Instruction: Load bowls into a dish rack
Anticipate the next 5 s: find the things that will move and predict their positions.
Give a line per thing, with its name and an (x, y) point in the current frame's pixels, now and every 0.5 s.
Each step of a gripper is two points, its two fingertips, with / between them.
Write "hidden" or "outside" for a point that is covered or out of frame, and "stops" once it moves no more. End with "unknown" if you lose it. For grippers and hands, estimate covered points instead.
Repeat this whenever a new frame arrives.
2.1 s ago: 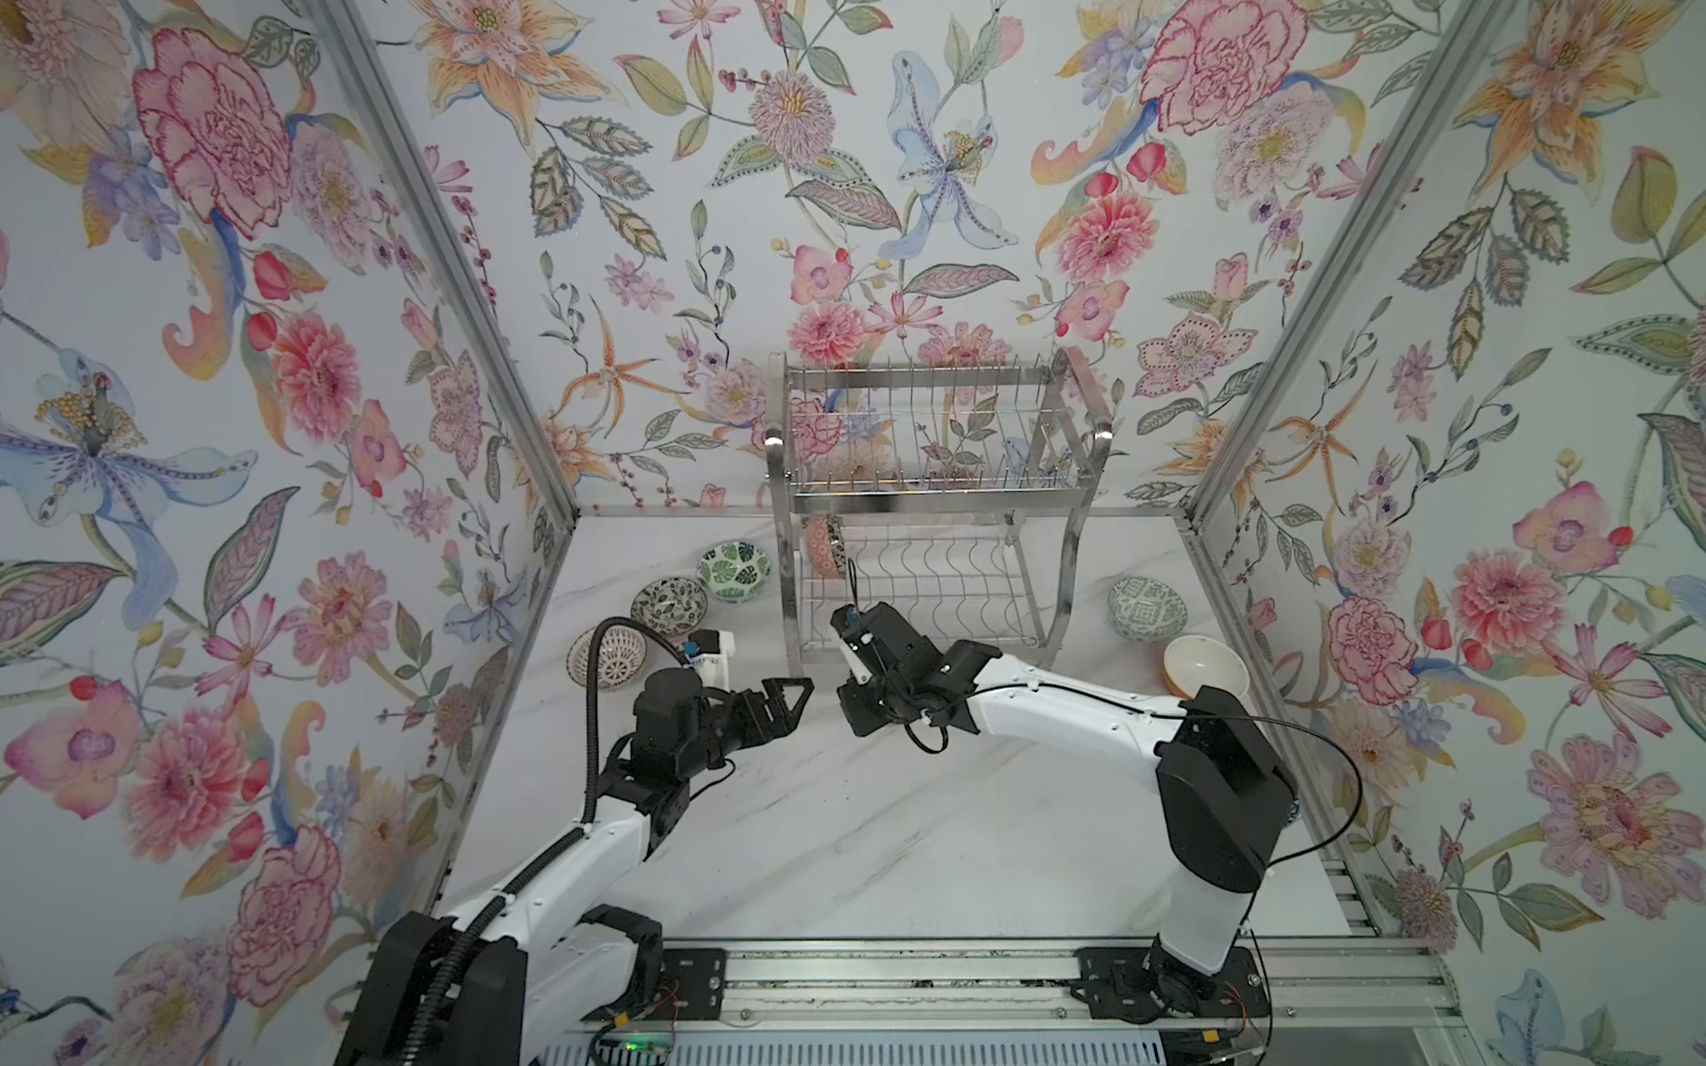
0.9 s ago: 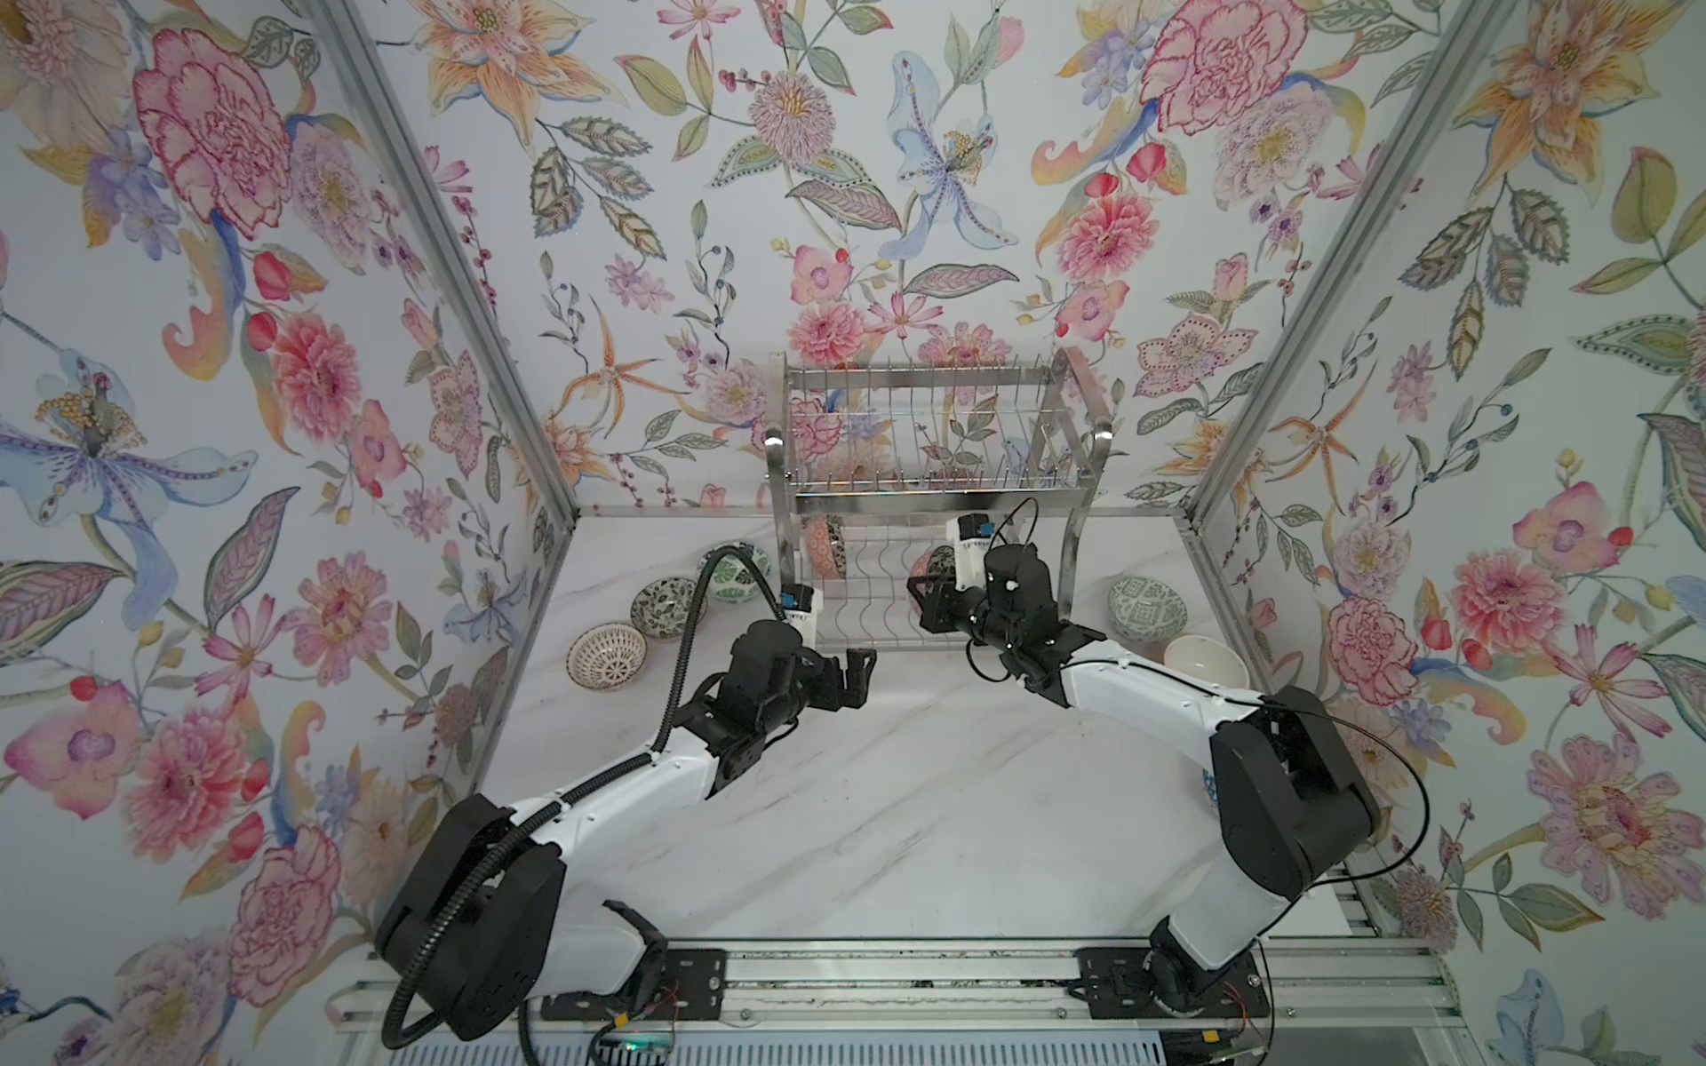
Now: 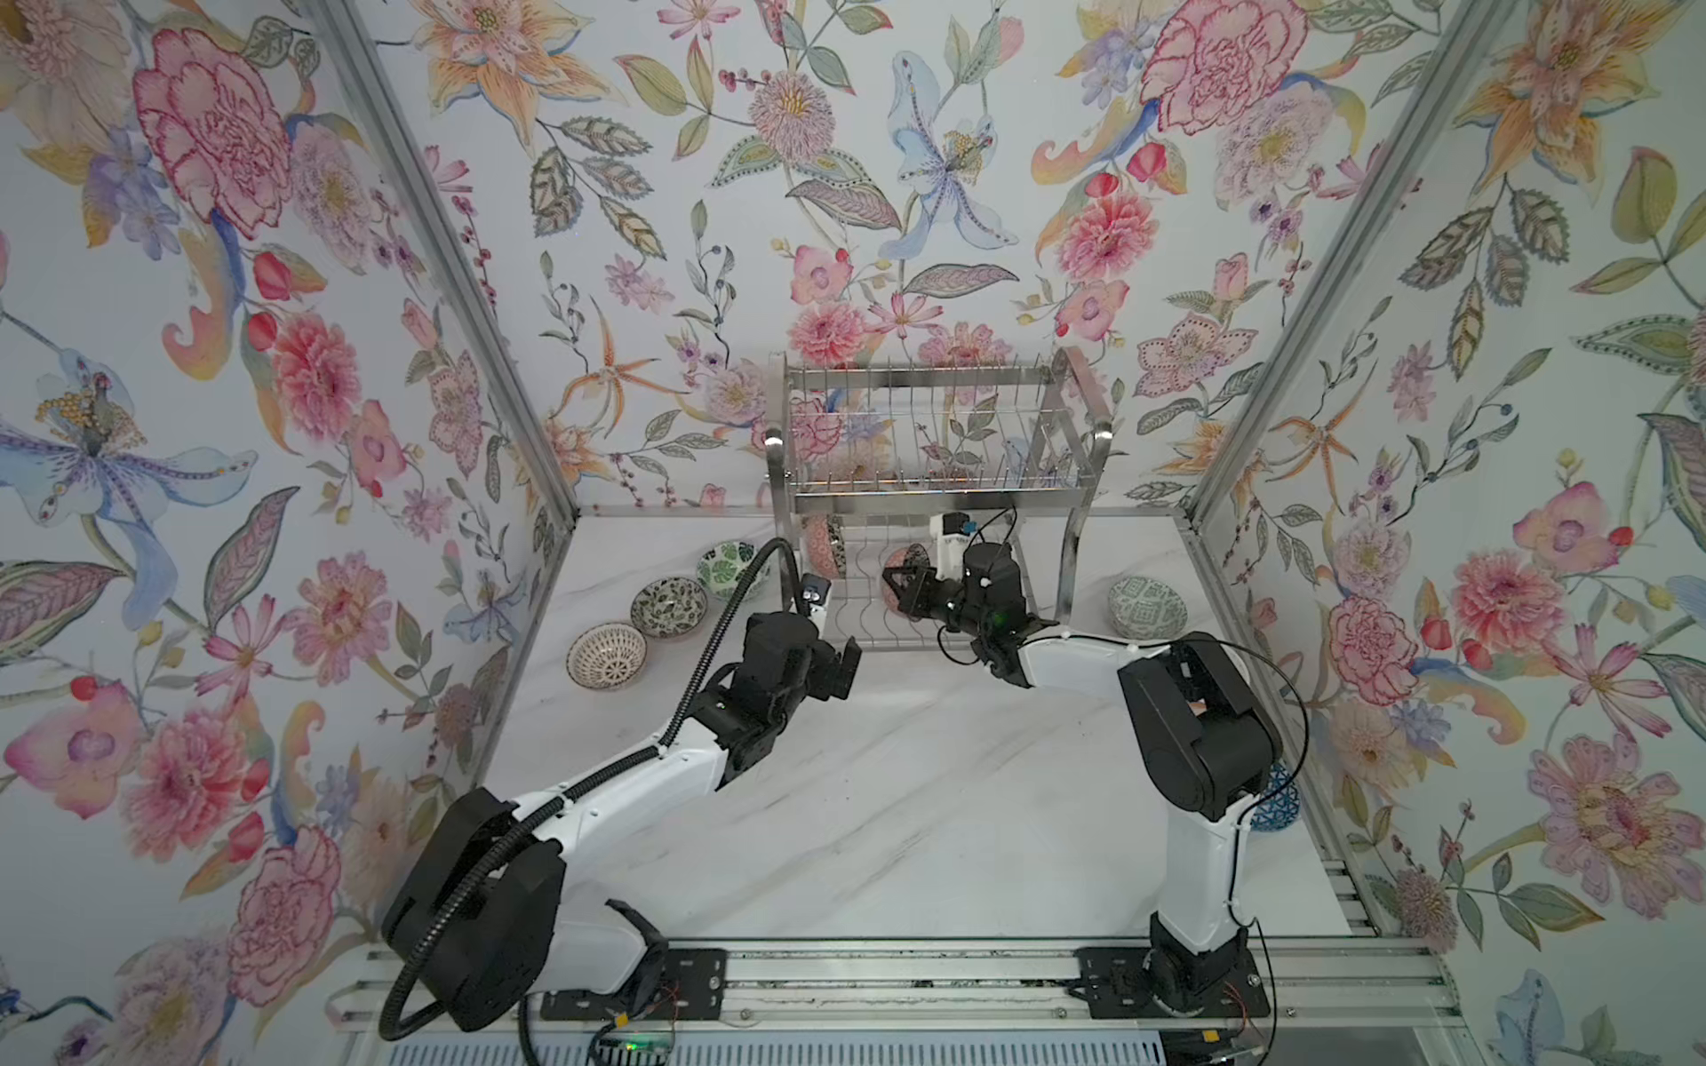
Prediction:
pink patterned bowl: (912, 573) (888, 562) (861, 551) (849, 546) stops
robot's right gripper: (885, 572)/(888, 572) (865, 553)/(868, 553) (848, 534)/(850, 535) (837, 528)/(839, 529) (831, 523)/(833, 524) (833, 527)/(834, 528) (833, 528)/(836, 530) (836, 531)/(840, 534) (839, 537)/(844, 540) (846, 544)/(852, 549) (854, 544)/(862, 548)

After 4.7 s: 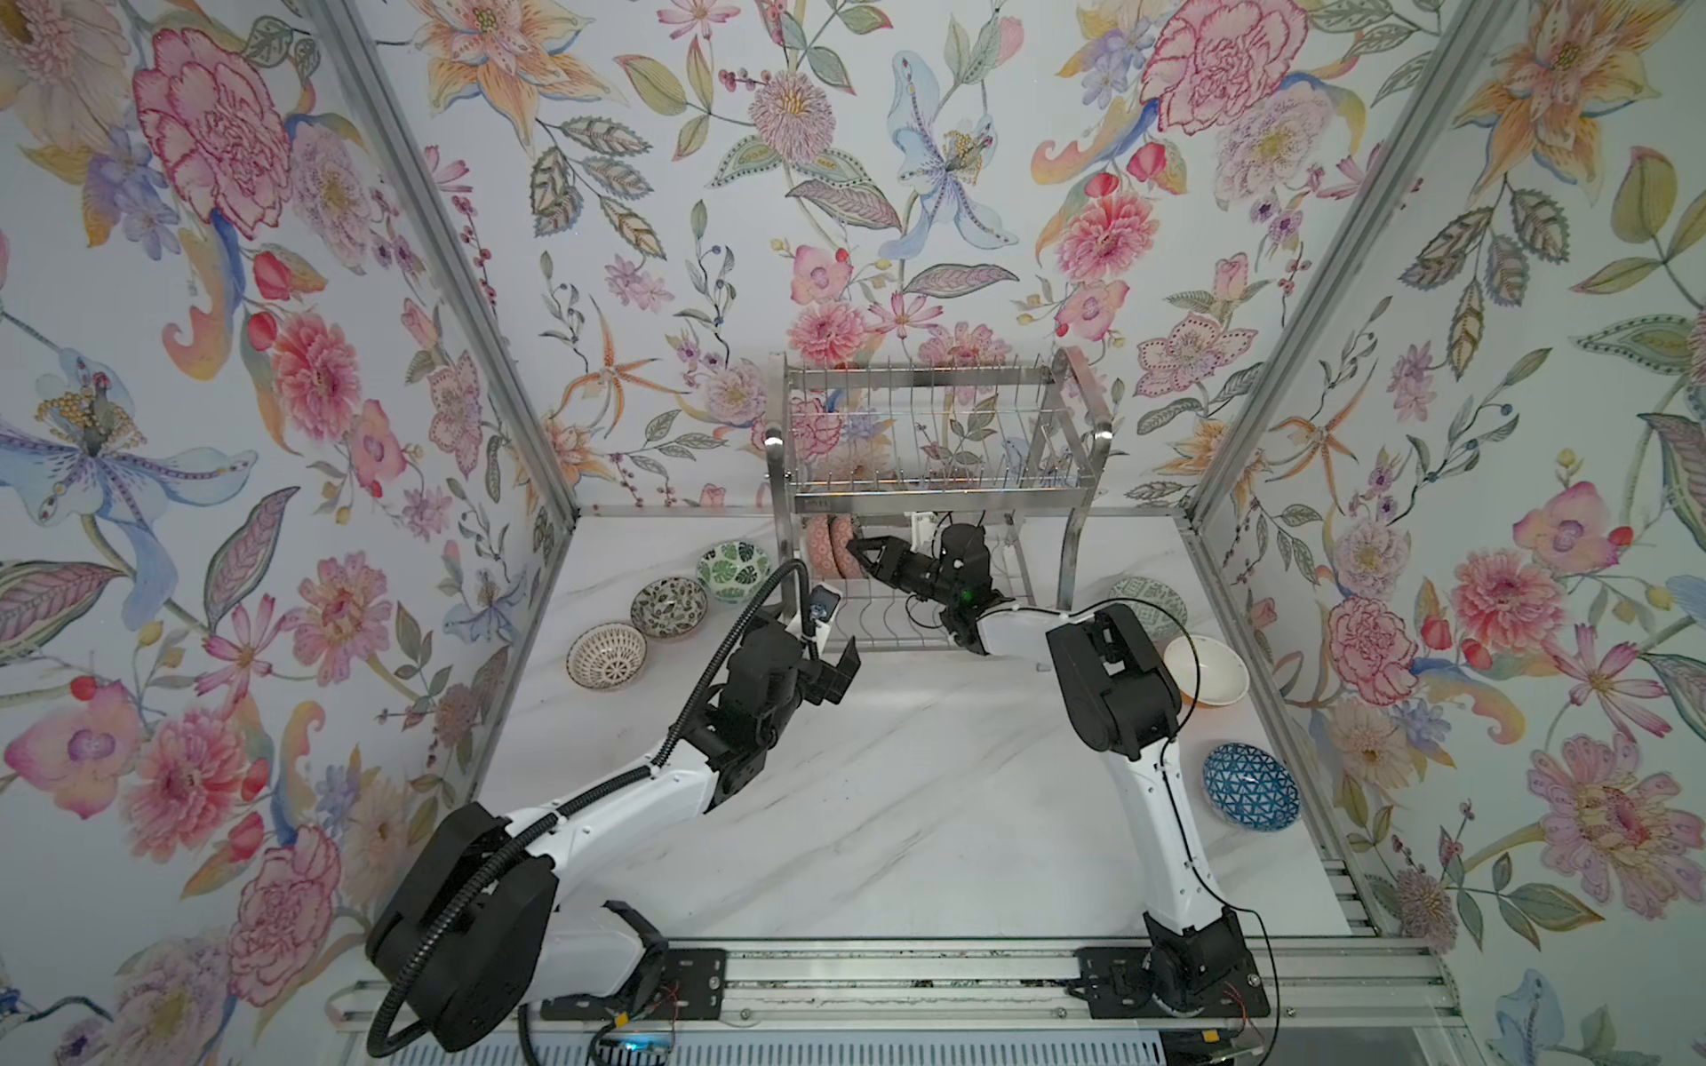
robot's left gripper: (788, 607)/(852, 639) (789, 607)/(853, 639) (788, 613)/(852, 645) (795, 621)/(861, 648) (796, 640)/(863, 662) (831, 652)/(897, 678) (861, 650)/(925, 680) (906, 645)/(968, 683) (934, 645)/(993, 690) stops
robot's right gripper: (849, 543)/(856, 548) (859, 553)/(868, 557) (872, 571)/(886, 574) (889, 599)/(917, 598) (902, 635)/(955, 627) (969, 663)/(1041, 659) (1114, 695)/(1186, 730) (1160, 723)/(1223, 773) (1172, 737)/(1227, 795) (1178, 745)/(1212, 780) (1177, 750)/(1195, 770)

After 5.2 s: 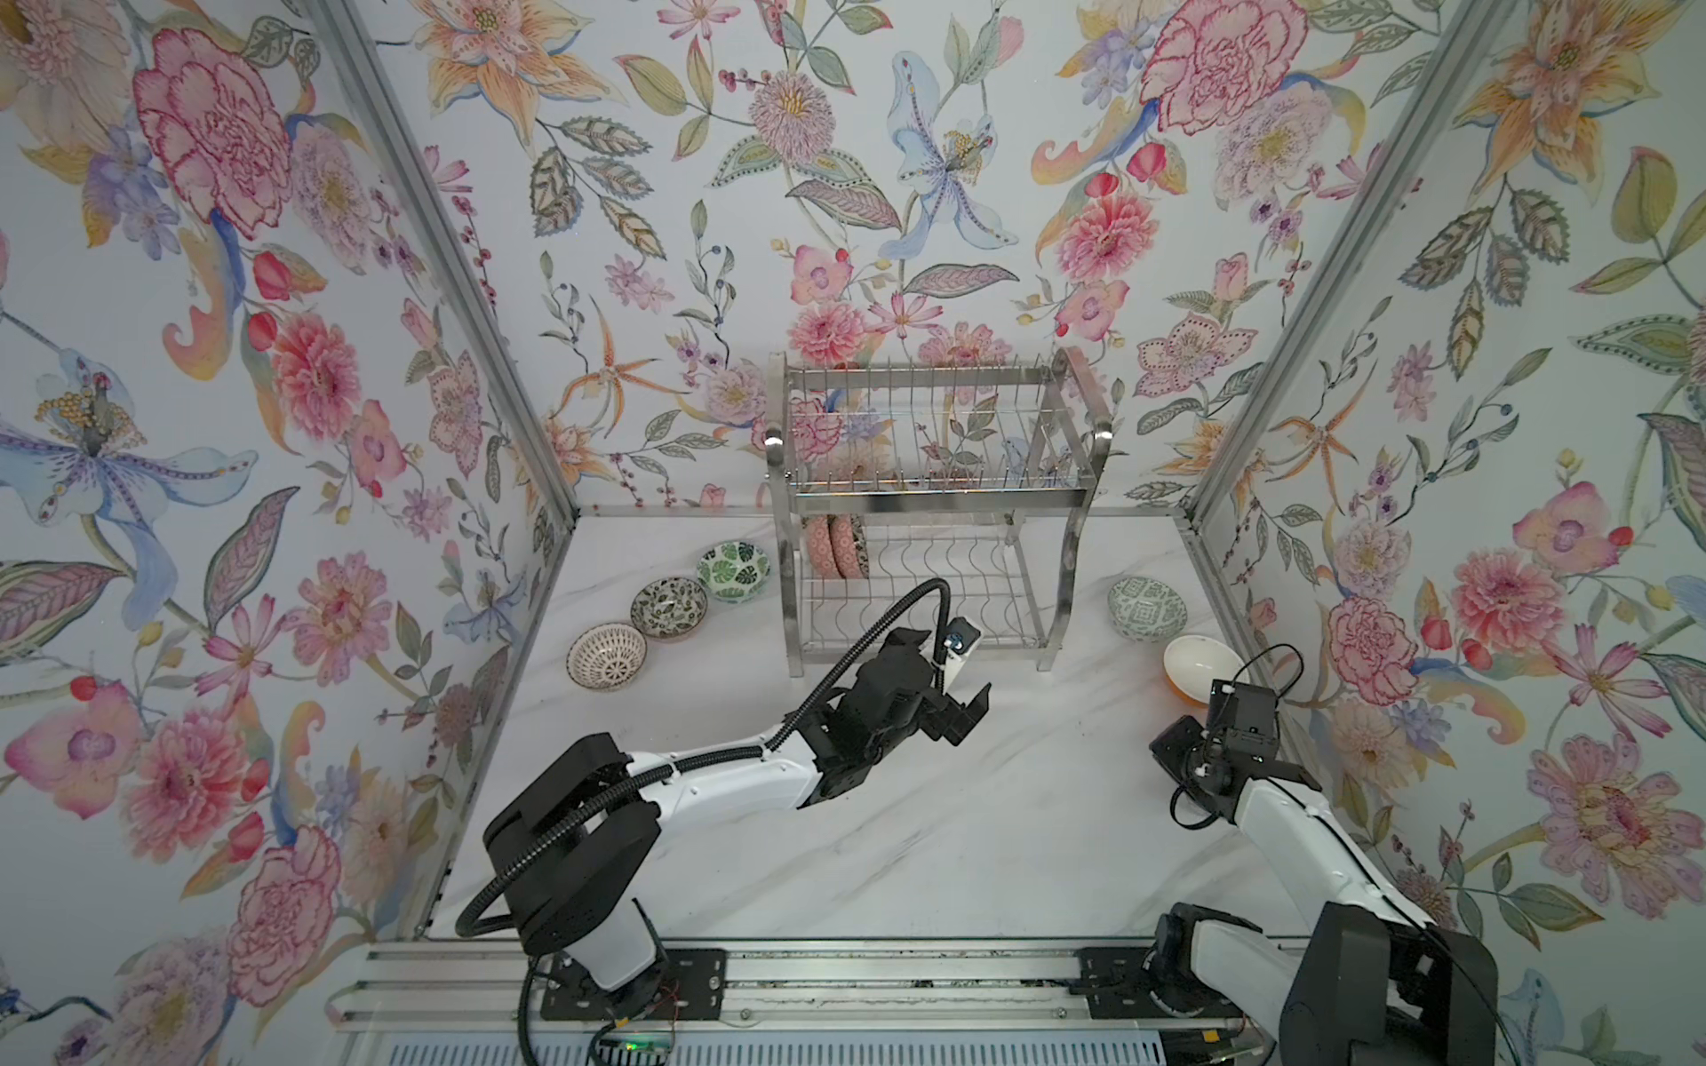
blue patterned bowl: hidden hidden hidden hidden hidden hidden hidden (944, 626) (946, 589) (928, 584) (916, 570)
robot's left gripper: (931, 637)/(987, 685) (905, 639)/(964, 685) (822, 629)/(887, 660) (797, 636)/(864, 661) (795, 636)/(863, 660) (794, 637)/(862, 660) (794, 638)/(862, 661) (797, 626)/(864, 655) (791, 600)/(850, 643) (786, 609)/(843, 652) (788, 613)/(845, 657)
robot's right gripper: (1165, 747)/(1179, 762) (1099, 722)/(1105, 726) (973, 688)/(978, 689) (911, 689)/(915, 689) (903, 701)/(920, 700) (909, 693)/(917, 693) (906, 697)/(910, 696) (905, 639)/(909, 639) (912, 587)/(915, 587) (895, 585)/(898, 585) (887, 565)/(889, 565)

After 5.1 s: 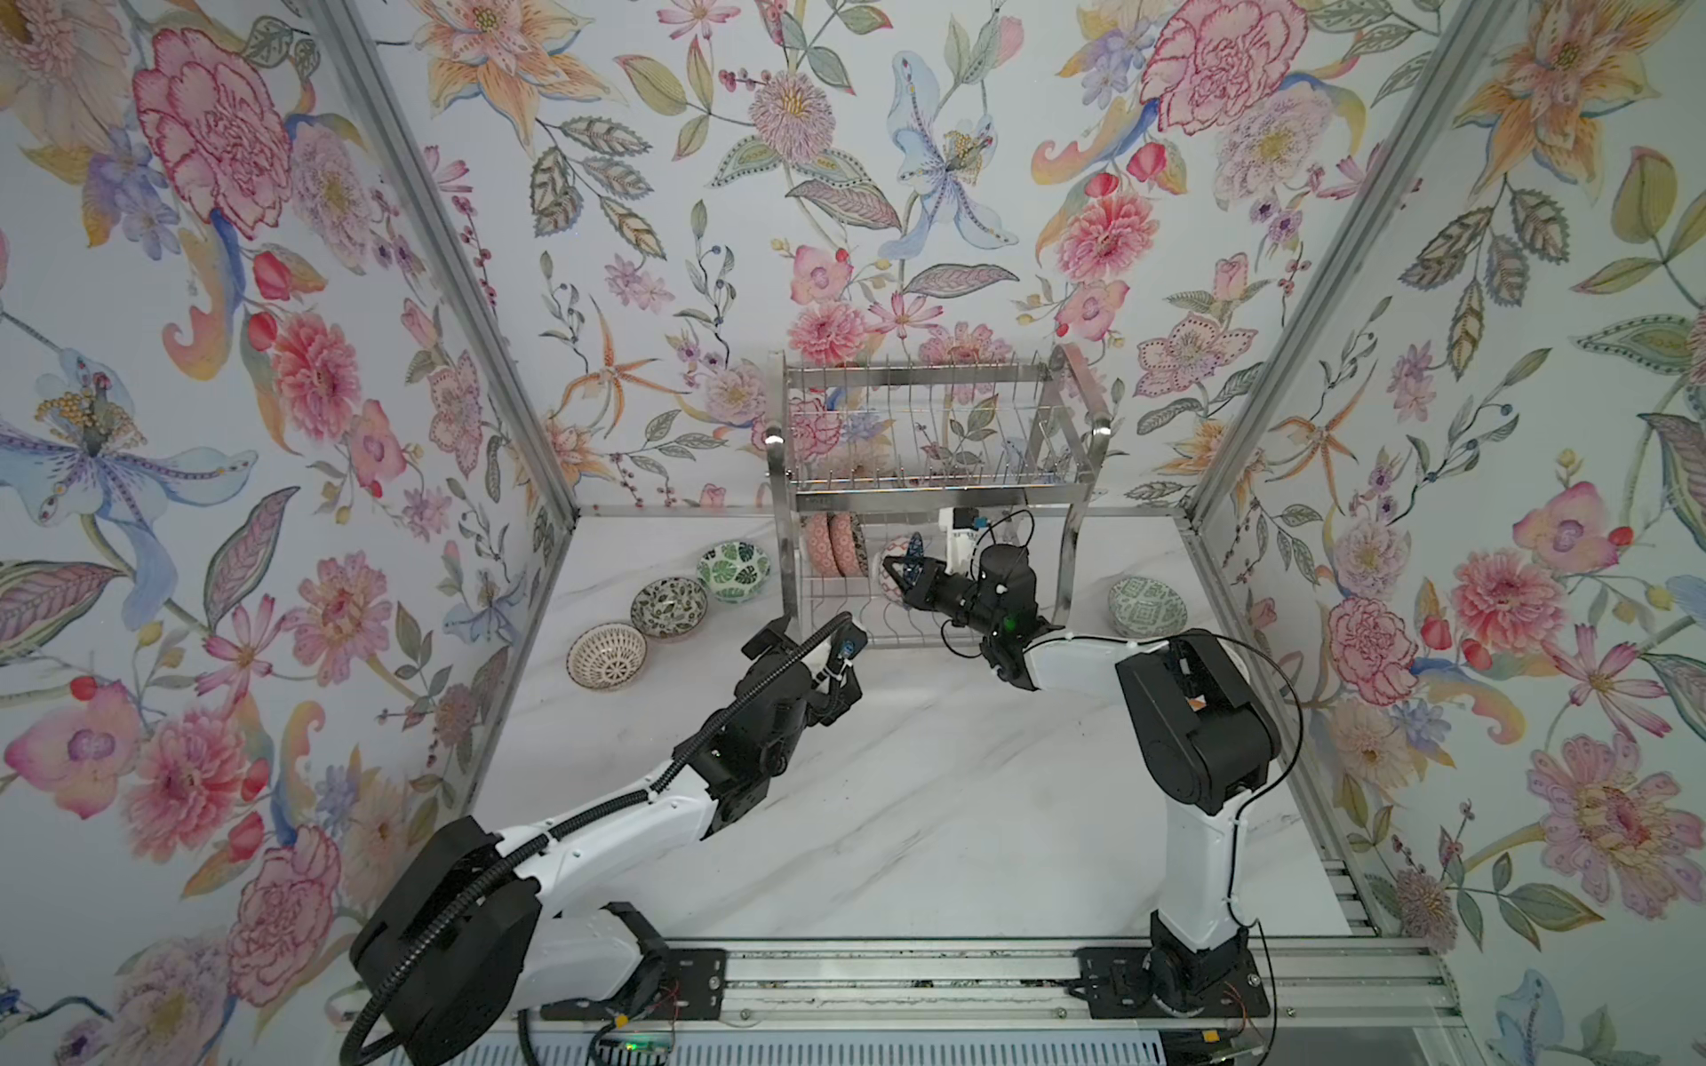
blue patterned bowl: (914, 568) (904, 554) (890, 549) (880, 544) stops
robot's right gripper: (886, 560)/(888, 561) (879, 545)/(881, 546) (873, 533)/(875, 534) (872, 525)/(873, 526) (868, 521)/(869, 522) (865, 522)/(866, 523) (867, 525)/(868, 526) (866, 525)/(868, 528) (866, 525)/(869, 528) (867, 525)/(870, 528) (877, 530)/(881, 535)

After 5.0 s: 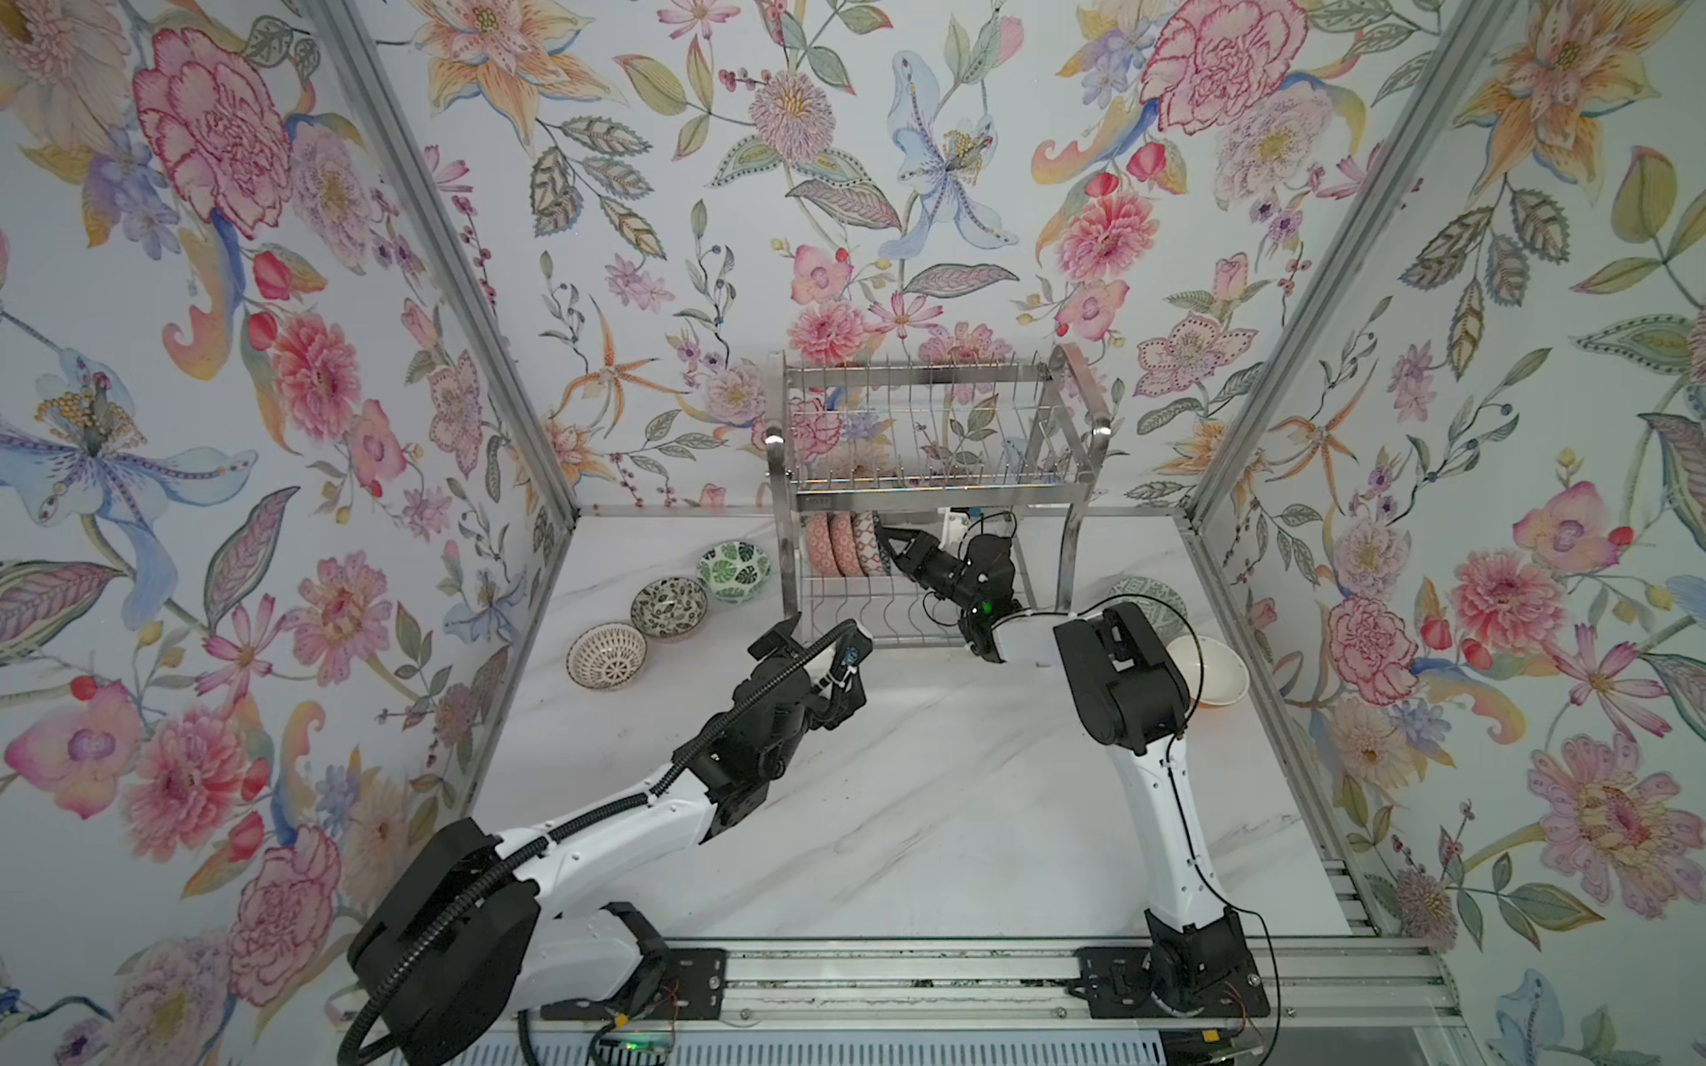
robot's left gripper: (800, 617)/(854, 664) (802, 618)/(856, 666) (803, 619)/(857, 667) (803, 619)/(857, 667) (806, 623)/(860, 672) (847, 608)/(899, 662) (950, 607)/(988, 667) (992, 612)/(1022, 675) stops
robot's right gripper: (877, 530)/(881, 535) (888, 544)/(896, 548) (891, 574)/(905, 575) (901, 601)/(954, 594) (943, 627)/(1010, 622) (1025, 650)/(1097, 658) (1144, 631)/(1208, 670) (1140, 624)/(1196, 662) (1147, 638)/(1180, 658) (1161, 655)/(1180, 667) (1168, 661)/(1172, 664)

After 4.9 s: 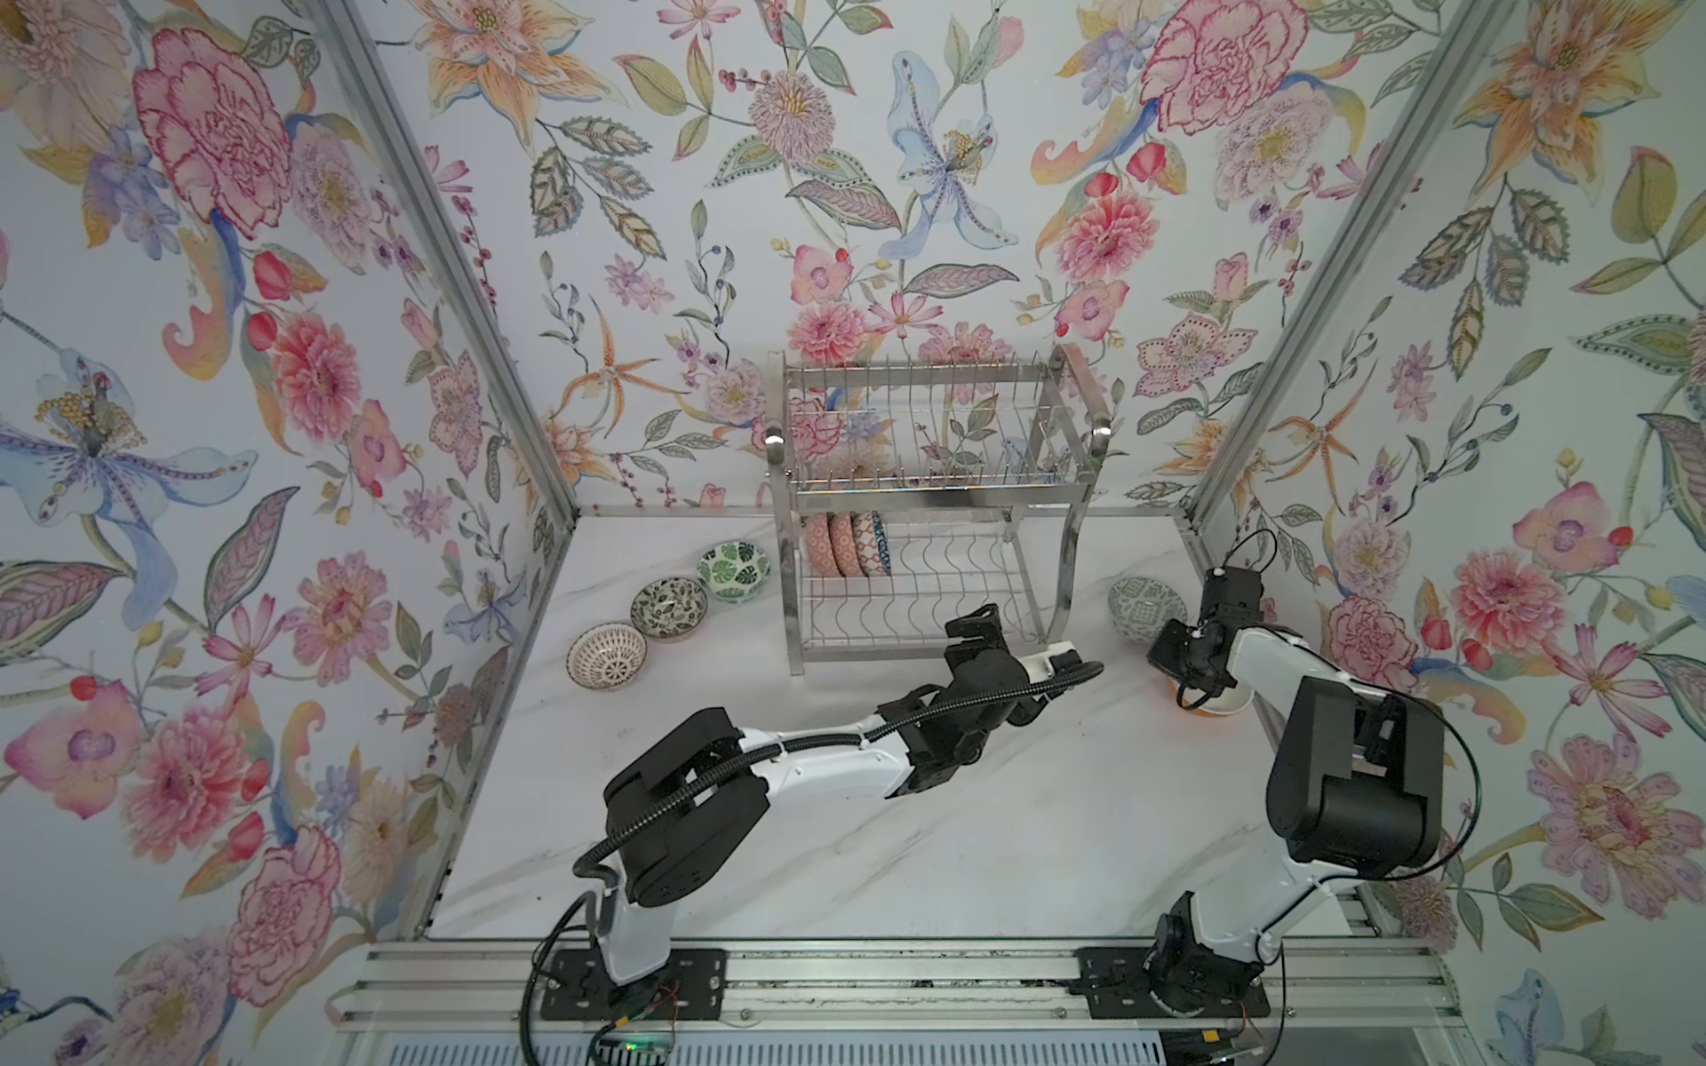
orange and white bowl: (1210, 680) (1182, 691) (1086, 702) (980, 710) (960, 704) (950, 699) (946, 698) (946, 698) (954, 693) (954, 668) (944, 613)
robot's left gripper: (992, 607)/(1018, 668) (973, 608)/(1006, 667) (897, 588)/(951, 639) (816, 600)/(884, 636) (784, 612)/(854, 638) (791, 621)/(859, 647) (796, 629)/(863, 655) (802, 646)/(867, 677) (794, 656)/(858, 688) (797, 652)/(859, 690) (794, 613)/(852, 656)
robot's right gripper: (1164, 662)/(1172, 666) (1157, 666)/(1161, 668) (1051, 676)/(1055, 677) (933, 698)/(937, 698) (908, 699)/(916, 698) (900, 689)/(925, 687) (896, 691)/(914, 690) (903, 696)/(912, 695) (911, 690)/(916, 690) (918, 659)/(922, 659) (928, 605)/(931, 605)

